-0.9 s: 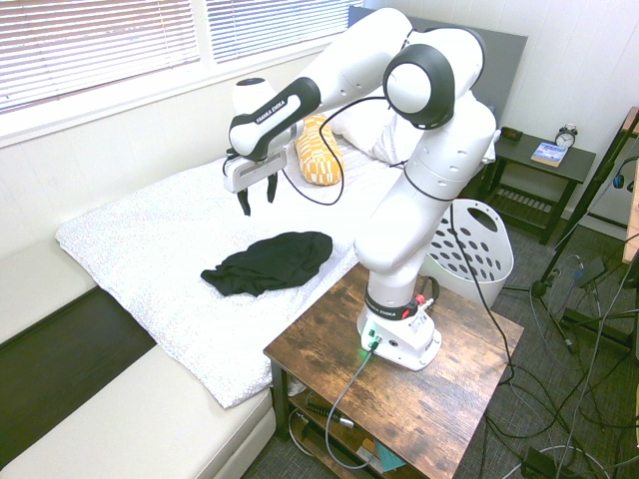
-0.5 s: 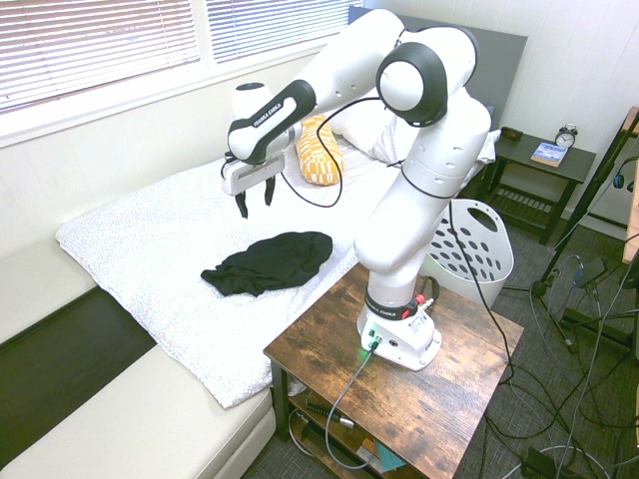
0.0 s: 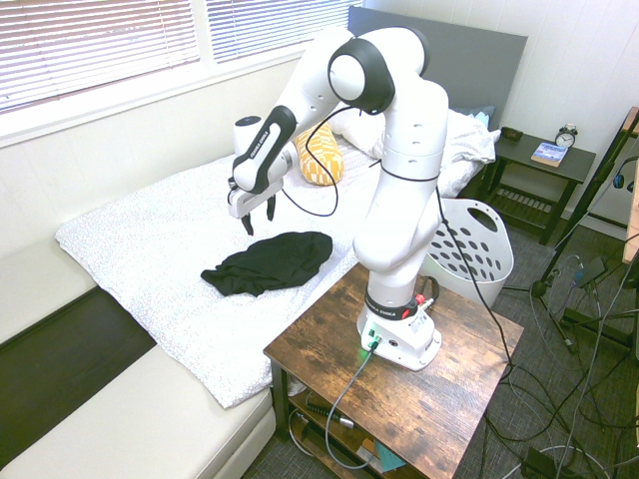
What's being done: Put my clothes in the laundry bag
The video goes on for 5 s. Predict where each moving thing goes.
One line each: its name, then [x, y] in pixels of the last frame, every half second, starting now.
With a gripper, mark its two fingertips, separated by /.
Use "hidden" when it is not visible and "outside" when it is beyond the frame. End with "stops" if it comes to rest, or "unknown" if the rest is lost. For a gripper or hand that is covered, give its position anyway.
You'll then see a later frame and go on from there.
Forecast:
black garment: [273, 263] [273, 263] [273, 263] [273, 263] [273, 264] [273, 264] [273, 264] [273, 264] [273, 264] [273, 259] [296, 232]
robot gripper: [251, 235]/[271, 221] [252, 244]/[268, 229] [254, 253]/[268, 238] [252, 263]/[266, 248] [255, 268]/[270, 253] [259, 272]/[274, 258] [263, 271]/[273, 261] [267, 270]/[272, 265] [267, 255]/[271, 252] [271, 227]/[276, 225] [294, 181]/[299, 179]

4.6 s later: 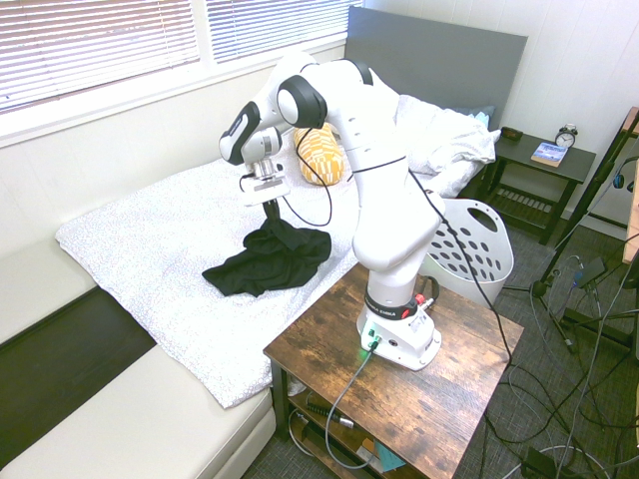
black garment: [274, 258] [302, 225] [330, 191] [369, 166] [424, 163] [463, 185] [466, 206] [466, 226] hidden hidden hidden
robot gripper: [273, 222]/[278, 220] [300, 171]/[305, 169] [326, 121]/[331, 119] [367, 84]/[372, 82] [428, 82]/[432, 79] [470, 108]/[473, 104] [475, 140]/[478, 136] [475, 171]/[479, 167] [463, 179]/[468, 169] [420, 186]/[428, 174] [342, 194]/[356, 180]

